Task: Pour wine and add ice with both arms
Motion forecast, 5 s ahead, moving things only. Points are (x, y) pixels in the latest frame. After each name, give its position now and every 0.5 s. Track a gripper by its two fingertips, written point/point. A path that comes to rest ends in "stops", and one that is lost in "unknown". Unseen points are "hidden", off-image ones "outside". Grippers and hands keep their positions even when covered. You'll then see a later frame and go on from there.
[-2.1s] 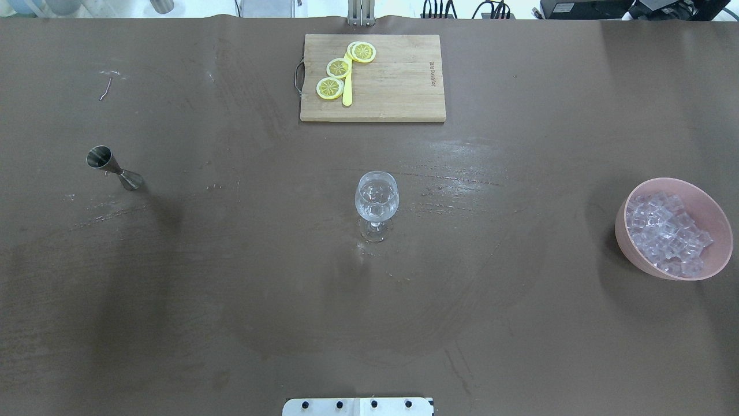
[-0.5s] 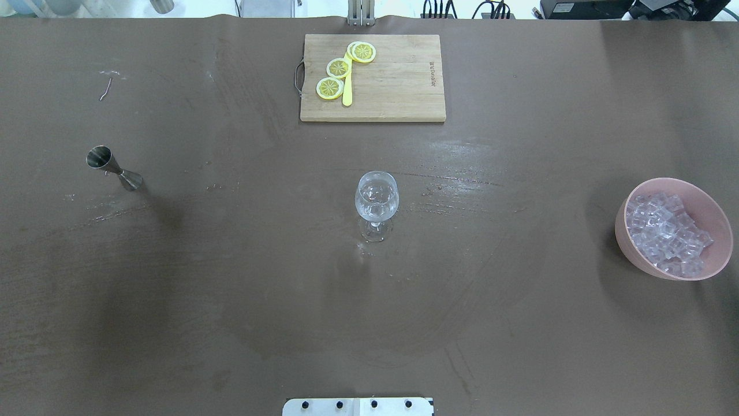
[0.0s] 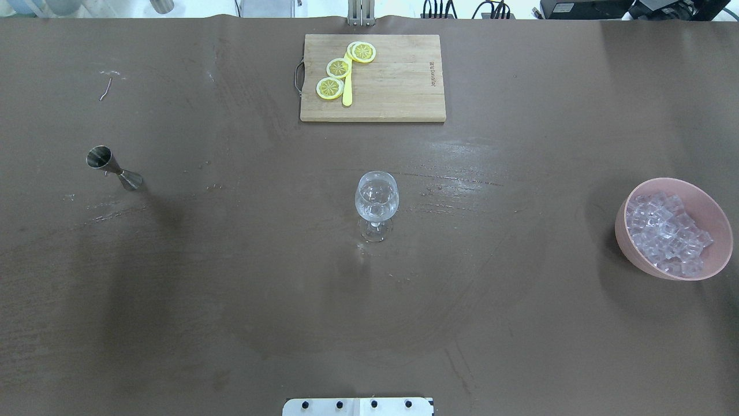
robot's left gripper: outside outside outside outside/(15, 120) (29, 138)/(68, 157) (59, 162)/(99, 177) (74, 157)/(116, 169) (92, 154)/(132, 165) (101, 162)/(141, 173) (109, 165)/(143, 175) (109, 166)/(141, 175)

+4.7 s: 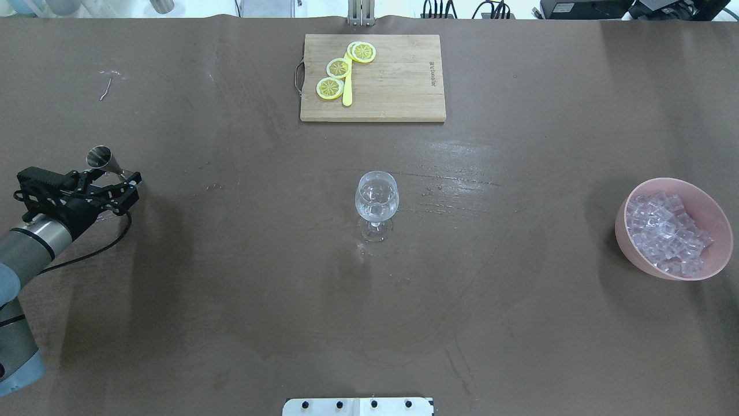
steel jigger: (115, 169) (115, 169) (115, 169) (115, 169) (115, 169) (115, 169) (115, 169) (116, 168) (122, 164) (127, 161) (146, 154)
robot's left gripper: (110, 165)/(142, 175) (109, 167)/(141, 176) (117, 167)/(146, 175) (120, 166)/(148, 174) (117, 166)/(144, 174) (113, 165)/(140, 173) (115, 164)/(142, 171) (115, 162)/(140, 169) (124, 163)/(133, 165) (132, 158)/(140, 160) (156, 151)/(164, 154)

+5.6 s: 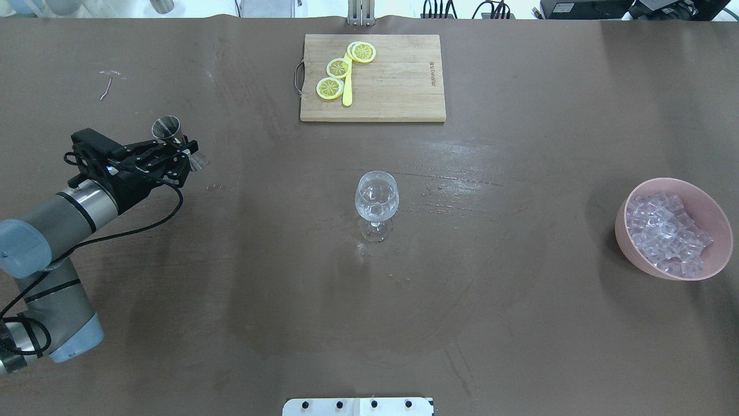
steel jigger: (179, 142) (208, 155) (246, 165) (291, 170) (318, 168) (340, 168) (351, 169) (359, 168) (367, 166) stops
robot's left gripper: (191, 140)/(199, 144) (221, 153)/(227, 159) (252, 167)/(257, 176) (294, 174)/(299, 183) (326, 179)/(331, 190) (329, 180)/(333, 191) (327, 176)/(331, 187) (323, 179)/(327, 191) (334, 182)/(338, 194) (342, 183)/(345, 195) (336, 183)/(339, 195)

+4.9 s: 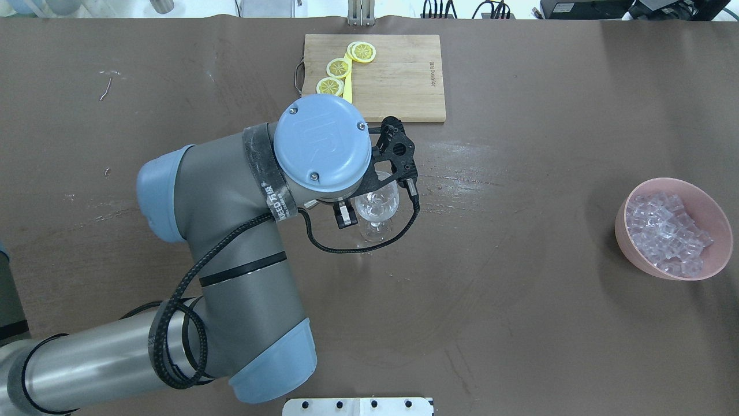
steel jigger: (372, 165) hidden hidden hidden hidden hidden hidden hidden hidden (299, 116) (233, 100)
robot's left gripper: (337, 183)/(340, 195) (327, 175)/(330, 187) (325, 167)/(328, 179) (320, 159)/(323, 171) (314, 148)/(316, 161) (317, 151)/(319, 164) (317, 153)/(318, 166) (317, 152)/(319, 165) (315, 145)/(318, 158) (276, 119)/(281, 131) (224, 106)/(231, 116)

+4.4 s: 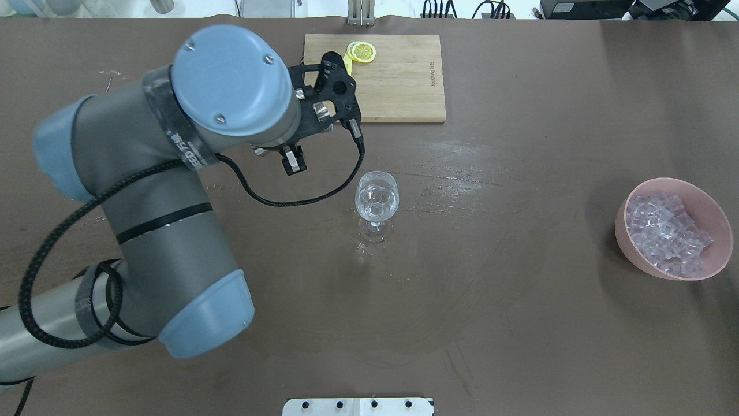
steel jigger: (313, 119) (247, 103) (207, 102) (170, 109) (128, 107) (114, 118) (116, 139) (119, 161) (121, 167) (120, 173) (120, 175)
robot's left gripper: (286, 126)/(290, 138) (231, 107)/(238, 117) (205, 115)/(212, 123) (174, 116)/(182, 122) (139, 97)/(148, 101) (120, 125)/(129, 128) (125, 147)/(134, 150) (129, 159)/(137, 161) (131, 165)/(140, 167) (130, 169)/(139, 172) (111, 170)/(144, 183)

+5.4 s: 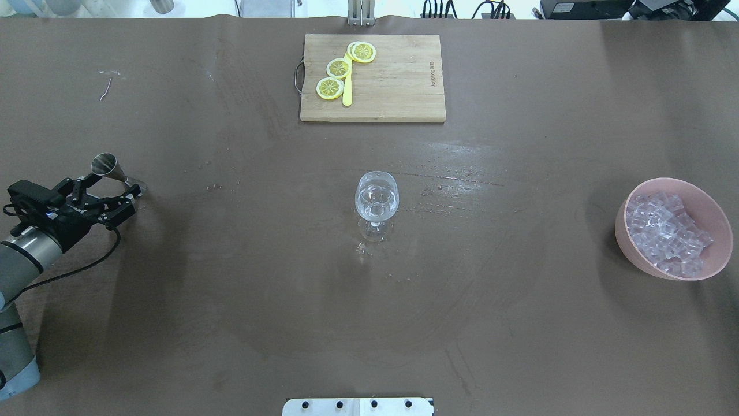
robot's left gripper: (106, 172)/(141, 187) (87, 184)/(122, 200) (52, 208)/(85, 227) (68, 212)/(97, 233) (43, 147)/(74, 169) outside/(6, 121) outside outside outside stops
robot's right gripper: outside outside outside outside outside outside outside outside outside (734, 167)/outside (680, 187)/(730, 193)

